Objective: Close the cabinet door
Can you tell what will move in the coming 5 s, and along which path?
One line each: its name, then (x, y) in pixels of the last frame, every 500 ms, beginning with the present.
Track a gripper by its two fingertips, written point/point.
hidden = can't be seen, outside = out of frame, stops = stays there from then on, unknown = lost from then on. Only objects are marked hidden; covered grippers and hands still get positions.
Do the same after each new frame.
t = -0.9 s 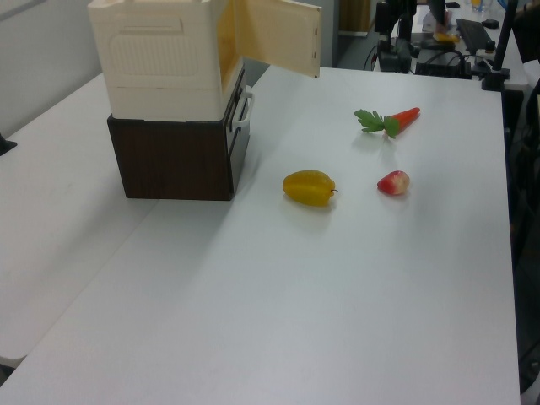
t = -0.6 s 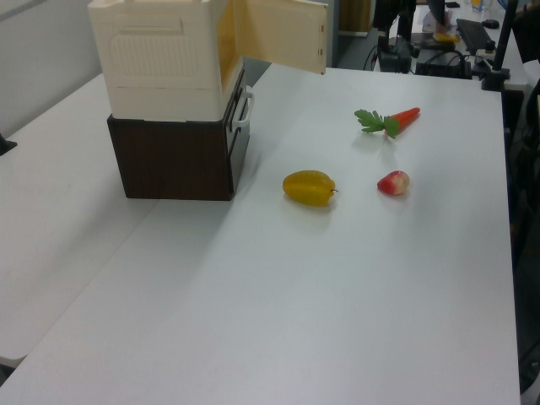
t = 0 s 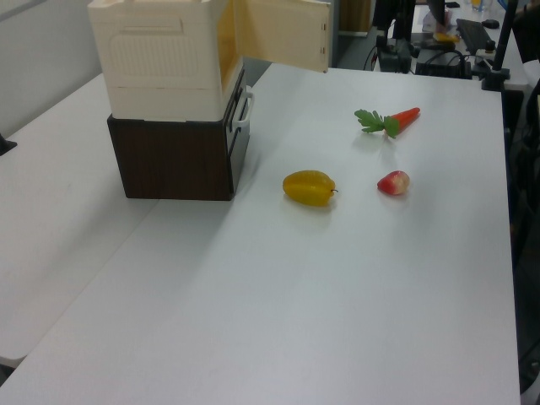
cream cabinet door: (283, 30) (283, 29) (284, 28) (284, 28) (285, 27) (283, 28) (269, 35) (246, 39) (233, 41) (229, 41) (226, 39)
gripper: (397, 39)/(382, 48) (393, 43)/(382, 51) (383, 47)/(382, 49) (363, 39)/(363, 39) (345, 34)/(345, 34) (324, 38)/(324, 38) (296, 51)/(296, 51) (262, 63)/(262, 63) (238, 70)/(237, 70) (227, 56)/(227, 56) (222, 54)/(221, 54)

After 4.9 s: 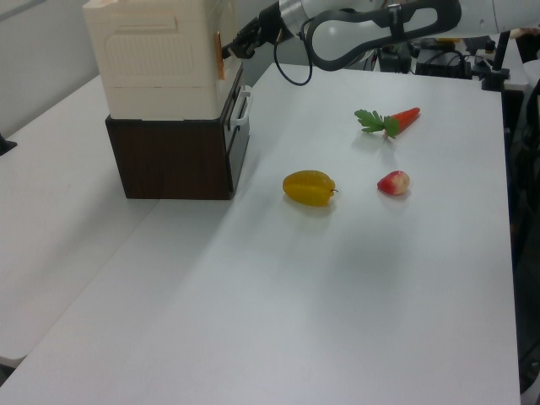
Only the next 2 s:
gripper: (222, 54)/(221, 54) (236, 58)/(236, 58) (317, 68)/(316, 69) (375, 62)/(372, 68) (399, 46)/(389, 60)

